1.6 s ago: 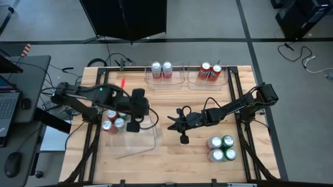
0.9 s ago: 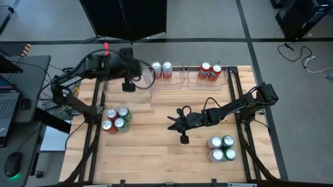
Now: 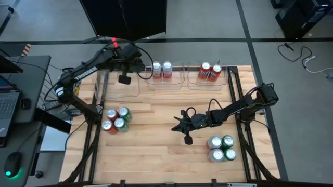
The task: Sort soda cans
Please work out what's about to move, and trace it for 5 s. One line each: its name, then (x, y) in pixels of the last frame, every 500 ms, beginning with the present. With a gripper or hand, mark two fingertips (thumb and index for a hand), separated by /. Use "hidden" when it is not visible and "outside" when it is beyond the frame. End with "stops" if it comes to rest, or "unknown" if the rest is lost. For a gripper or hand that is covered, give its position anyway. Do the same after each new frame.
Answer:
clear plastic bin: (118, 83) (119, 85) (120, 88) (121, 88) (121, 85) (123, 83) (125, 81) (126, 79) stops
human hand: outside outside outside outside (108, 184)/(108, 177) (111, 182)/(112, 173) (116, 180)/(119, 170) (119, 179)/(120, 171) (121, 178)/(120, 172) outside outside
robot's left gripper: (133, 66)/(133, 66) (134, 73)/(134, 73) (135, 74)/(135, 76) (134, 79)/(134, 80) (128, 82)/(128, 82) (133, 73)/(133, 73) (140, 71)/(140, 71) (144, 68)/(144, 68) (140, 69)/(140, 69) (130, 98)/(130, 98) (128, 106)/(130, 108)
robot's right gripper: (172, 130)/(172, 130) (171, 130)/(171, 130) (171, 130)/(171, 130) (171, 130)/(171, 130) (171, 130)/(171, 130) (171, 130)/(171, 130) (171, 129)/(171, 129) (171, 129)/(171, 129) (170, 128)/(170, 128) (168, 123)/(168, 123) (167, 121)/(167, 121)

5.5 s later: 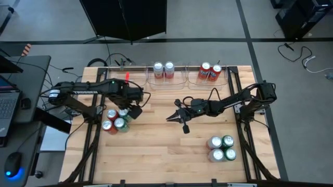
green soda can: (125, 114) (130, 114) (134, 114) (138, 113) (140, 107) (142, 101) (144, 97) (146, 101) (147, 105) (153, 97) (155, 93)
robot's left gripper: (126, 106)/(133, 112) (120, 104)/(131, 113) (118, 108)/(127, 118) (123, 108)/(132, 117) (128, 100)/(133, 108) (137, 97)/(137, 97) (137, 96)/(137, 96) (138, 98)/(138, 98) (135, 92)/(135, 92) (136, 92)/(136, 92) (146, 92)/(145, 100)
robot's right gripper: (167, 121)/(167, 120) (167, 122)/(167, 121) (167, 123)/(167, 122) (167, 123)/(167, 122) (160, 115)/(160, 111) (150, 110)/(151, 102) (152, 105)/(155, 95) (152, 117)/(153, 108) (149, 113)/(150, 103) (151, 105)/(152, 94) (150, 102)/(151, 91)

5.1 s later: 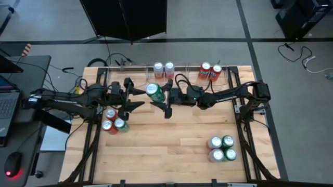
green soda can: (156, 93) (155, 94) (155, 96) (155, 98) stops
robot's left gripper: (147, 92)/(146, 102) (147, 89)/(147, 100) (143, 80)/(145, 90) (152, 88)/(154, 98) (151, 92)/(154, 102) (148, 93)/(150, 102) (148, 96)/(148, 98) (140, 95)/(140, 95) (146, 100)/(147, 107) (135, 91)/(139, 103) (138, 86)/(142, 98)

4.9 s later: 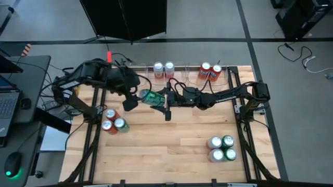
green soda can: (152, 98) (152, 99) (152, 99) (153, 99) (154, 98) (153, 94) (145, 85) (129, 75) (119, 74) stops
robot's left gripper: (136, 86)/(140, 99) (142, 88)/(144, 100) (144, 91)/(146, 103) (149, 93)/(150, 105) (149, 91)/(153, 101) (148, 88)/(152, 98) (138, 83)/(144, 92) (123, 69)/(131, 75) (113, 72)/(121, 76) stops
robot's right gripper: (150, 106)/(151, 94) (150, 106)/(151, 95) (150, 107)/(151, 95) (150, 107)/(151, 95) (150, 107)/(151, 95) (152, 103)/(154, 91) (159, 99)/(161, 88) (162, 101)/(163, 91) (163, 102)/(165, 93) stops

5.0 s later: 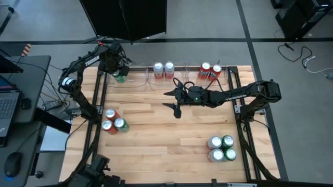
robot's left gripper: (113, 75)/(121, 77) (112, 74)/(123, 77) (111, 72)/(121, 76) (110, 64)/(120, 69) (124, 66)/(130, 71) (134, 91)/(136, 96) (137, 114)/(136, 120) (128, 119)/(129, 127) (122, 115)/(126, 127) (118, 116)/(120, 128) (120, 116)/(121, 129)
robot's right gripper: (163, 104)/(164, 95) (163, 104)/(164, 95) (162, 104)/(164, 95) (162, 104)/(164, 95) (163, 109)/(163, 100) (166, 113)/(167, 106) (167, 116)/(167, 109) stops

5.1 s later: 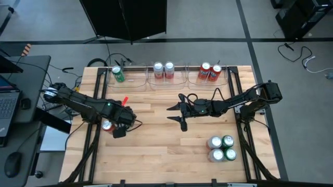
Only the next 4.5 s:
green soda can: (122, 125) (122, 125) (122, 125) (129, 119) (128, 97) (118, 82) (117, 80) (115, 81) stops
robot's left gripper: (121, 116)/(122, 128) (120, 118)/(121, 131) (121, 120)/(124, 130) (126, 118)/(128, 128) (121, 89)/(129, 95) (110, 76)/(119, 79) (111, 76)/(119, 79) (109, 80)/(118, 84) (107, 79)/(118, 84) (109, 72)/(118, 77)

